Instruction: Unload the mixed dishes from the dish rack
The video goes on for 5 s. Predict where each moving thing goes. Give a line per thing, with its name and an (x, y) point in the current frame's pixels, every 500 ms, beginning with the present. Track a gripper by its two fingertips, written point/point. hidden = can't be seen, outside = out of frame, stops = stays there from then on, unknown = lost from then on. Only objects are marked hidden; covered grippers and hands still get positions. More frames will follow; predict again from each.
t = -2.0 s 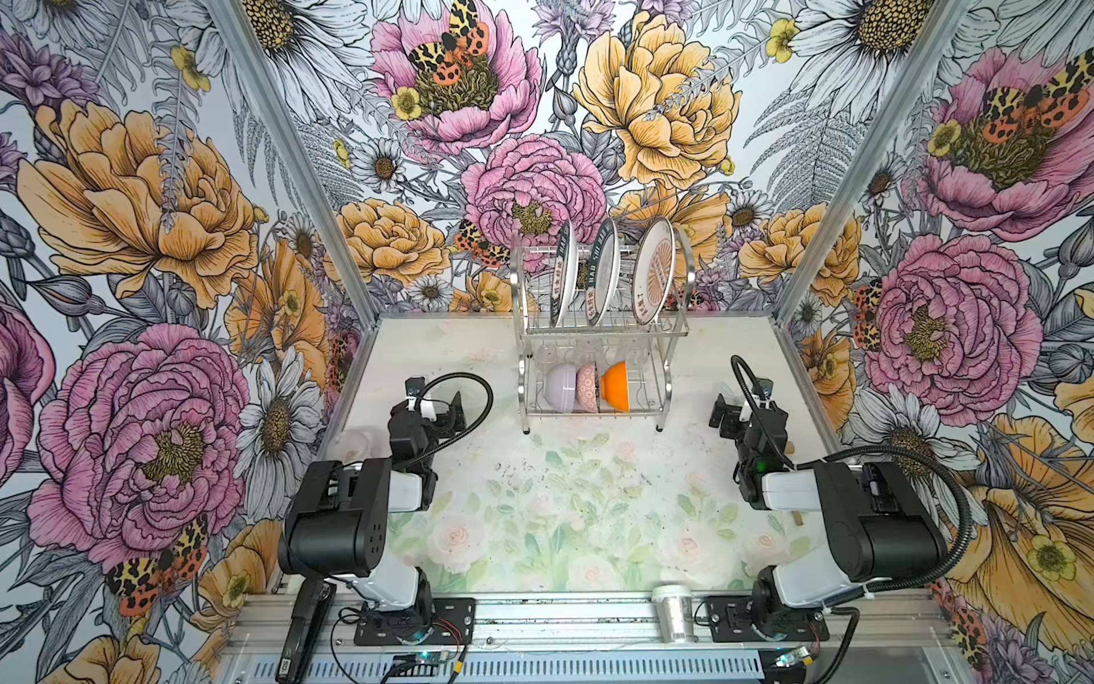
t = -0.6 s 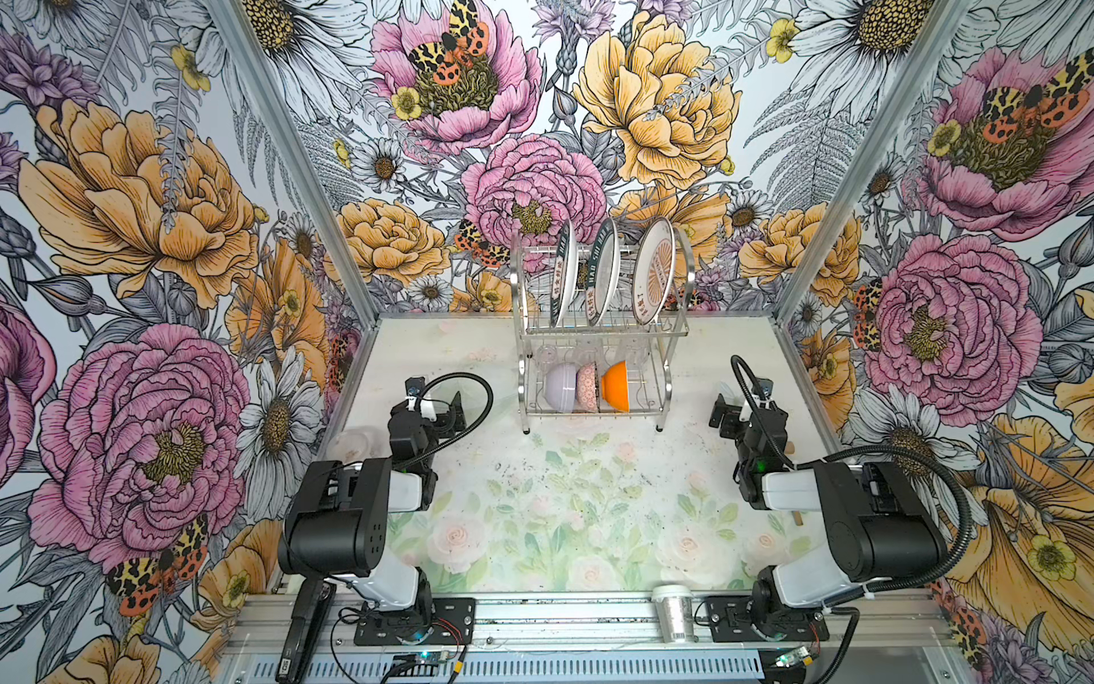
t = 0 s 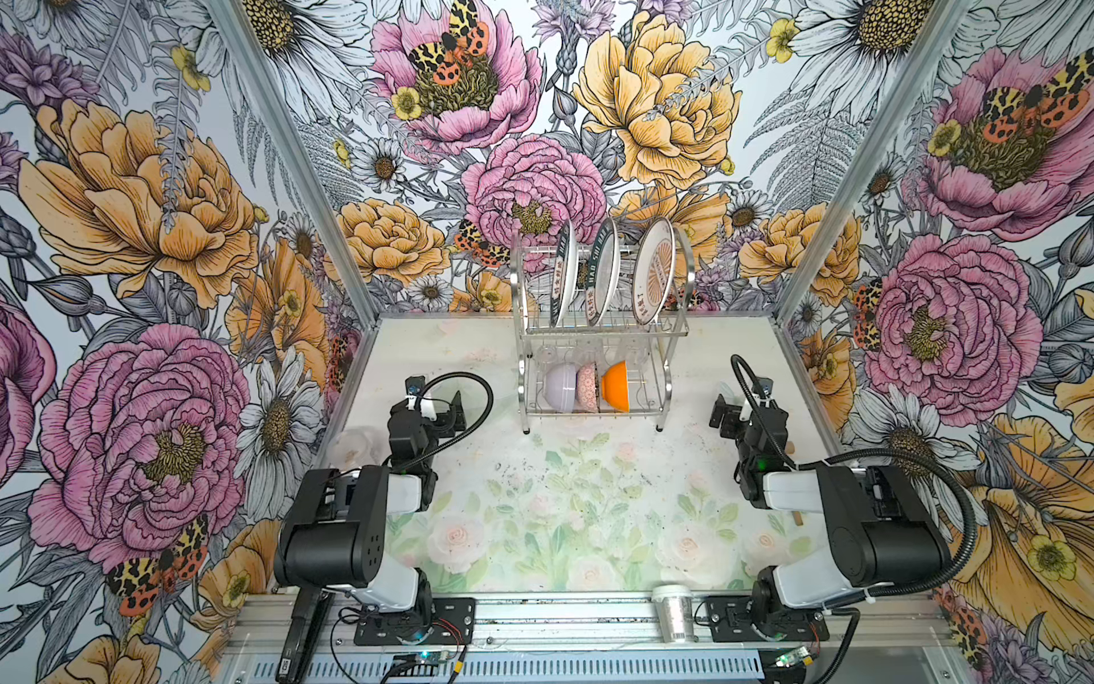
robot's left gripper: (417, 396)/(459, 394) (411, 362)/(459, 366) (460, 379)/(503, 401) (484, 409)/(523, 434) stops
robot's right gripper: (721, 396)/(765, 404) (730, 371)/(778, 376) (702, 392)/(741, 386) (665, 409)/(686, 401) (640, 404)/(655, 398) (627, 389)/(641, 384) (618, 388)/(630, 385) (609, 388)/(618, 386) stops

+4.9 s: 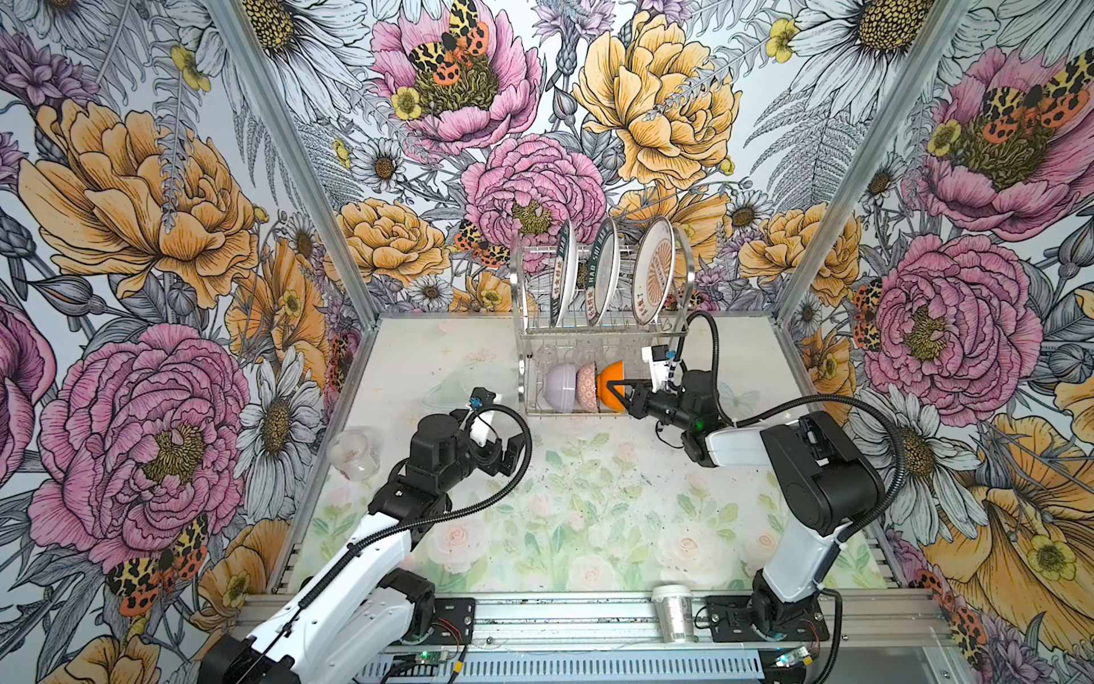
orange bowl with white inside: (612, 385) (610, 385) (613, 382) (620, 378) (636, 382) (642, 402) (598, 431) (563, 457) (528, 482) stops
robot's left gripper: (488, 413)/(528, 434) (488, 413)/(528, 434) (489, 413)/(529, 435) (485, 413)/(525, 434) (471, 403)/(514, 424) (453, 391)/(497, 404) (435, 384)/(478, 389) (417, 391)/(461, 390) (412, 392)/(455, 389) stops
robot's right gripper: (607, 383)/(610, 382) (607, 382)/(609, 382) (607, 380)/(609, 380) (613, 377)/(614, 376) (628, 385)/(630, 384) (633, 419)/(635, 417) (582, 453)/(584, 449) (540, 496)/(541, 491) (519, 516)/(518, 512) stops

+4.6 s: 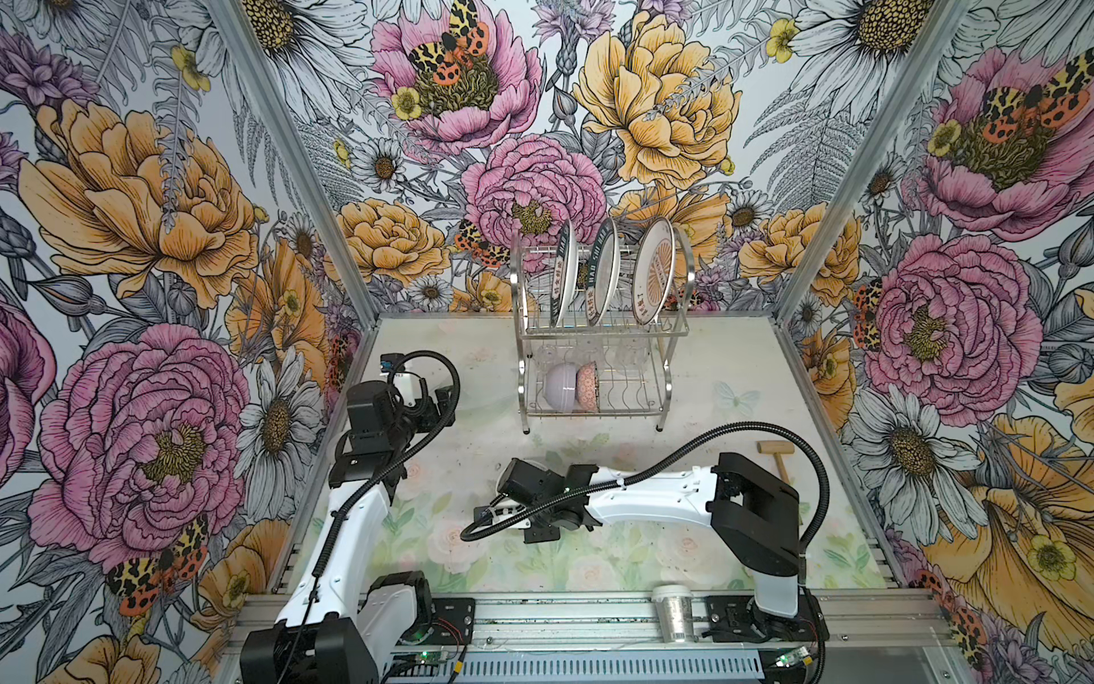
robot's left gripper: (409, 393)/(453, 390) (408, 394)/(452, 390) (407, 393)/(451, 388) (409, 387)/(454, 388) (426, 400)/(471, 412) (476, 418)/(515, 438) (490, 417)/(527, 437) (488, 414)/(526, 434) stops
robot's right gripper: (523, 518)/(523, 514) (525, 520)/(524, 506) (515, 516)/(515, 490) (510, 472)/(522, 440) (562, 422)/(586, 400) (612, 404)/(636, 397) (597, 400)/(614, 394) (587, 390)/(601, 385) (580, 387)/(588, 384) stops

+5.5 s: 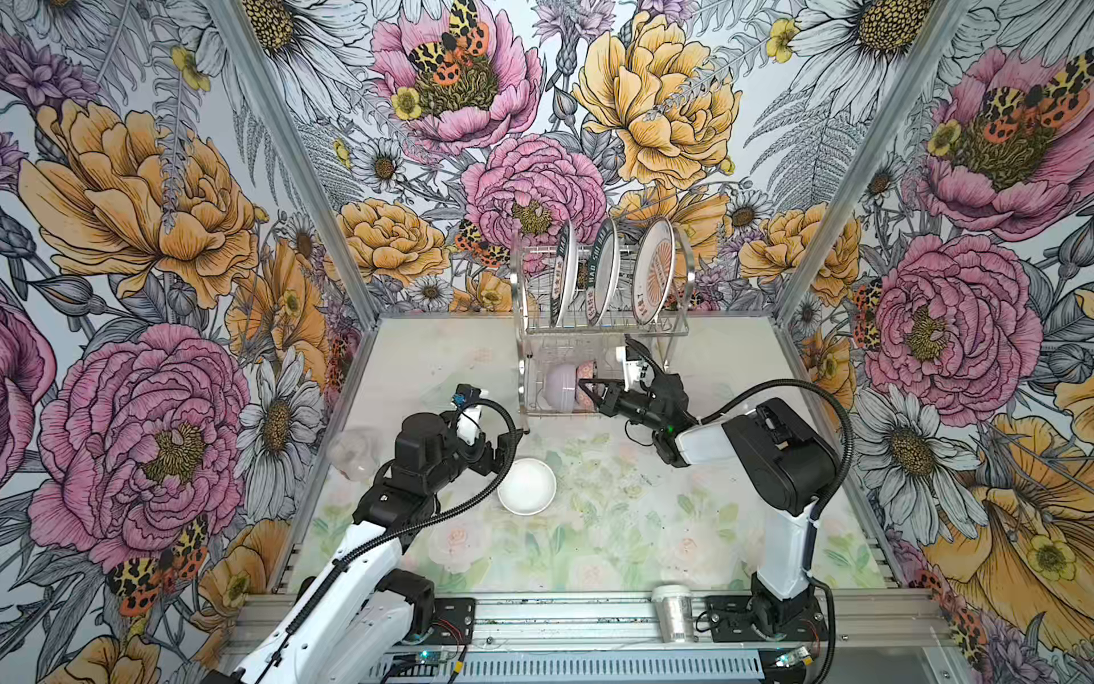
pink bowl with patterned inside: (586, 385) (587, 383) (588, 383) (589, 384) (594, 377) (606, 367) (619, 373) (625, 381) (593, 416) (551, 456) (529, 474)
robot's left gripper: (481, 414)/(521, 432) (481, 414)/(520, 432) (480, 414)/(520, 432) (480, 416)/(520, 435) (480, 416)/(520, 435) (480, 416)/(520, 435) (480, 416)/(520, 434) (474, 389)/(517, 407) (452, 374)/(498, 386) (413, 395)/(459, 394) (407, 407)/(452, 402)
robot's right gripper: (582, 379)/(583, 379) (583, 378)/(584, 378) (585, 378)/(586, 378) (586, 378)/(587, 378) (589, 374)/(590, 374) (597, 363)/(598, 362) (613, 374)/(614, 373) (616, 394)/(618, 392) (584, 446)/(586, 442) (548, 496)/(549, 492) (522, 505)/(522, 502)

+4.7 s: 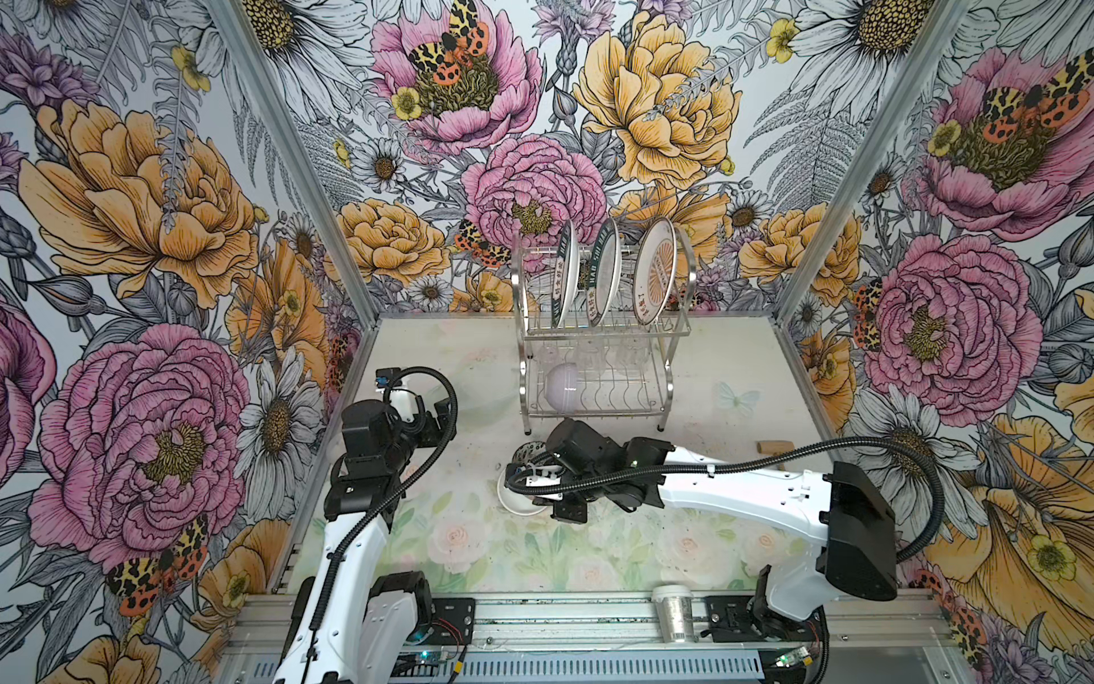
robot's left gripper: (409, 404)/(454, 400) (407, 407)/(451, 402) (408, 408)/(452, 403) (409, 408)/(452, 403) (409, 409)/(452, 403) (409, 409)/(452, 403) (408, 408)/(452, 402) (413, 403)/(456, 398) (447, 402)/(487, 414) (472, 421)/(510, 441) (477, 423)/(515, 445)
robot's right gripper: (536, 501)/(536, 497) (519, 509)/(519, 505) (521, 513)/(521, 510) (523, 513)/(523, 510) (523, 517)/(523, 507) (521, 521)/(522, 498) (508, 510)/(514, 468) (522, 462)/(540, 425) (570, 413)/(593, 399) (572, 400)/(589, 394) (567, 390)/(577, 388)

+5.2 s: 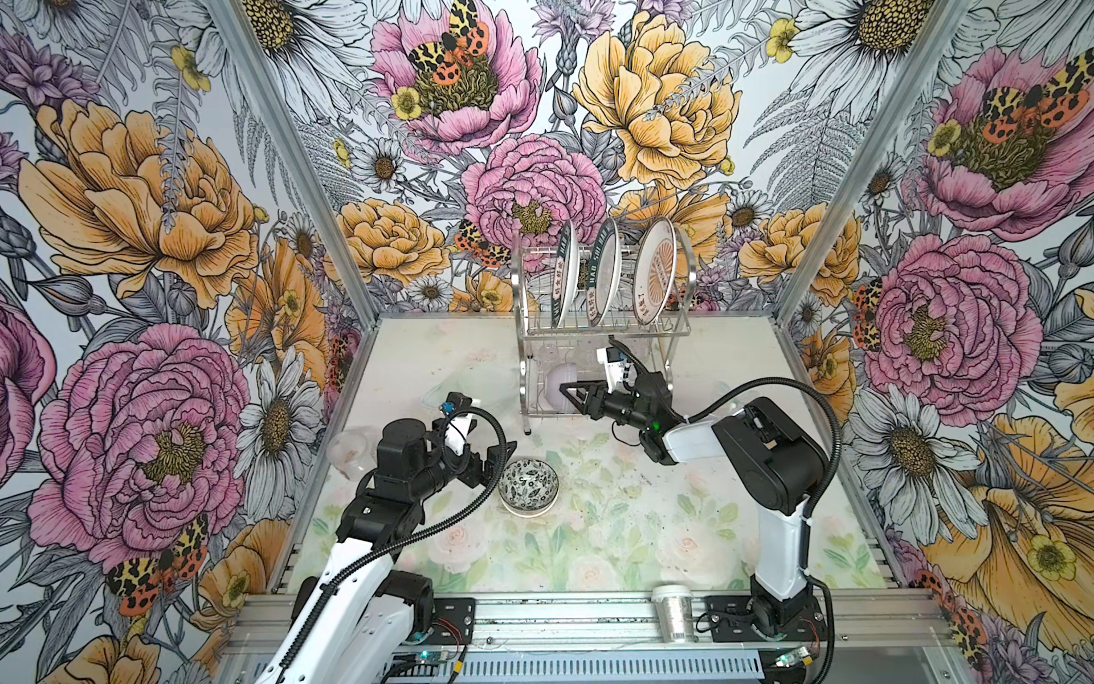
robot's left gripper: (477, 423)/(515, 445) (475, 425)/(513, 446) (474, 425)/(513, 446) (473, 425)/(512, 445) (473, 425)/(512, 445) (473, 425)/(512, 446) (473, 425)/(512, 446) (473, 425)/(512, 446) (472, 424)/(511, 444) (461, 402)/(503, 418) (436, 395)/(480, 398)
robot's right gripper: (562, 386)/(570, 384) (560, 384)/(563, 383) (561, 383)/(563, 382) (561, 382)/(563, 381) (561, 380)/(562, 380) (559, 376)/(560, 377) (557, 375)/(558, 376) (556, 367)/(557, 367) (558, 380)/(559, 380) (574, 392)/(575, 391) (566, 409)/(568, 406)

